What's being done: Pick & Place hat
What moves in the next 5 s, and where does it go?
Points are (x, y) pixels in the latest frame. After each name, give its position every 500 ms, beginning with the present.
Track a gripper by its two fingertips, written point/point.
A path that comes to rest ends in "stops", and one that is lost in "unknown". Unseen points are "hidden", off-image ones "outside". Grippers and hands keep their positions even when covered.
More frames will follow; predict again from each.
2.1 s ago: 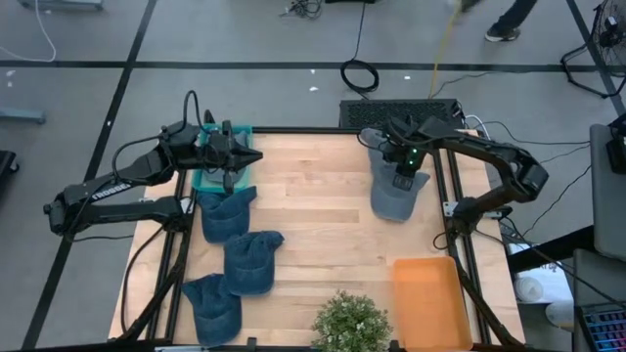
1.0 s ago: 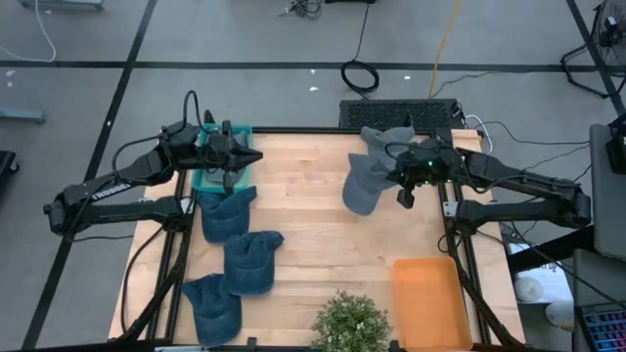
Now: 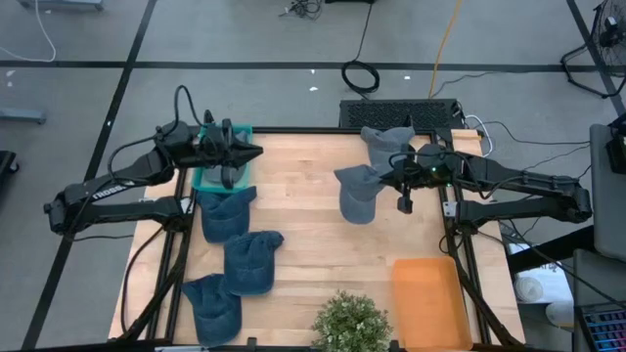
grey baseball cap: (361, 193) (362, 202) (353, 193) (349, 186) (346, 188) (345, 189) (343, 190) (338, 188) (336, 187) (336, 187) (333, 172)
robot's left gripper: (263, 149)/(263, 151) (267, 138)/(267, 140) (302, 150)/(303, 153) (327, 166)/(327, 170) (338, 171)/(340, 174) (341, 172)/(343, 174) (343, 172)/(345, 174) (343, 177)/(344, 179) (344, 175)/(345, 176) (341, 179)/(341, 179) (341, 171)/(341, 171)
robot's right gripper: (377, 180)/(377, 180) (375, 191)/(375, 191) (362, 184)/(362, 184) (357, 180)/(357, 180) (354, 183)/(354, 183) (354, 184)/(354, 184) (352, 183)/(352, 183) (347, 181)/(347, 181) (346, 180)/(346, 180) (346, 180)/(346, 180) (350, 182)/(353, 172)

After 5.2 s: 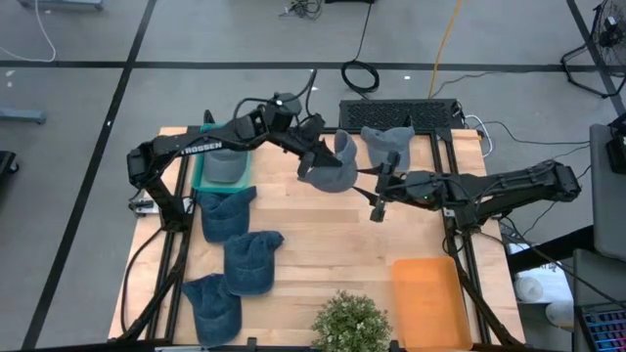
grey baseball cap: (331, 165) (330, 169) (331, 168) (316, 157) (306, 148) (290, 163) (297, 169) (307, 172) (307, 168) (303, 164) (282, 161)
robot's left gripper: (341, 164)/(341, 164) (339, 164)/(339, 164) (337, 163)/(337, 163) (323, 146)/(323, 146) (311, 138)/(311, 139) (298, 156)/(298, 156) (306, 165)/(306, 165) (311, 162)/(311, 162) (317, 149)/(317, 150) (303, 147)/(303, 148) (282, 145)/(282, 145)
robot's right gripper: (354, 186)/(358, 171) (373, 182)/(377, 164) (403, 167)/(410, 151) (408, 174)/(414, 159) (410, 181)/(413, 165) (410, 174)/(416, 159) (412, 168)/(419, 155) stops

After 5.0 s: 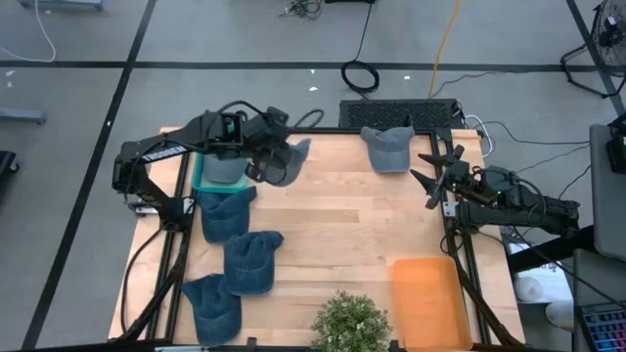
grey baseball cap: (282, 161) (244, 145) (222, 150) (224, 161) stops
robot's left gripper: (282, 145)/(282, 145) (237, 124)/(237, 125) (220, 134)/(220, 134) (218, 141)/(217, 141) (211, 135)/(211, 135) (215, 142)/(215, 143) (218, 135)/(218, 140) (219, 112)/(221, 117) (201, 126)/(204, 127) (210, 144)/(210, 145) (231, 147)/(231, 147)

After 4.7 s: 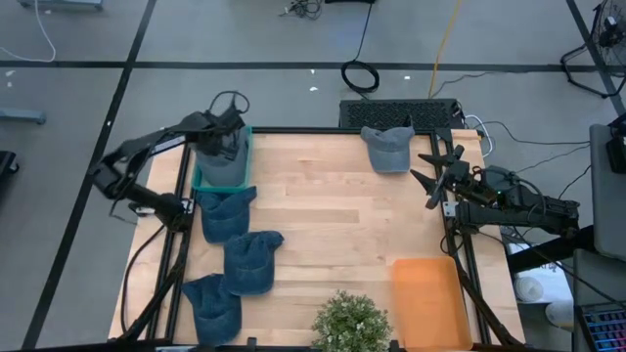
robot's left gripper: (209, 148)/(209, 148) (234, 144)/(235, 144) (232, 143)/(232, 143) (234, 158)/(235, 158) (236, 149)/(236, 149) (250, 129)/(251, 129) (240, 124)/(247, 137) stops
robot's right gripper: (412, 169)/(419, 155) (412, 169)/(419, 155) (412, 169)/(419, 155) (412, 169)/(419, 155) (412, 168)/(419, 155) (412, 169)/(419, 155) (412, 169)/(419, 155) (414, 165)/(420, 151) (409, 163)/(416, 150) (399, 138)/(404, 127) (392, 136)/(398, 125)

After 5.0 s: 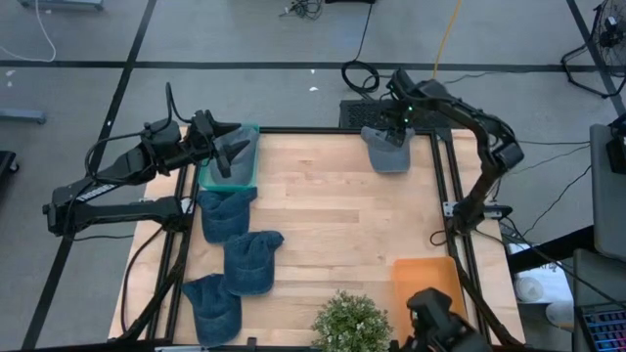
grey baseball cap: (388, 149) (388, 149) (389, 150) (389, 154) (387, 155) (394, 145) (400, 161) (396, 173) (385, 179) (375, 189) (370, 193)
robot's right gripper: (392, 136)/(398, 125) (389, 134)/(395, 123) (392, 144)/(396, 134) (396, 138)/(396, 138) (395, 137)/(395, 137) (402, 128)/(402, 128) (410, 146)/(410, 146) (409, 163)/(409, 163) (396, 168)/(396, 168) (385, 174)/(385, 174) (381, 180)/(381, 180)

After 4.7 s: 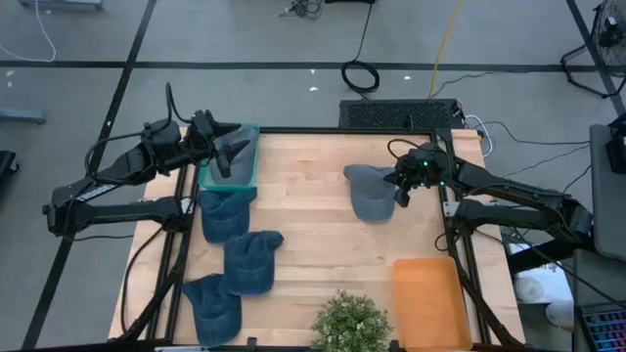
grey baseball cap: (372, 192) (369, 193) (367, 195) (366, 191) (365, 186) (366, 183) (368, 181) (368, 180) (369, 179) stops
robot's right gripper: (383, 177)/(383, 177) (380, 182)/(380, 182) (379, 181)/(379, 181) (377, 178)/(377, 178) (378, 174)/(378, 174) (380, 172)/(380, 172) (382, 170)/(382, 170) (383, 169)/(383, 169) (383, 167)/(383, 167) stops

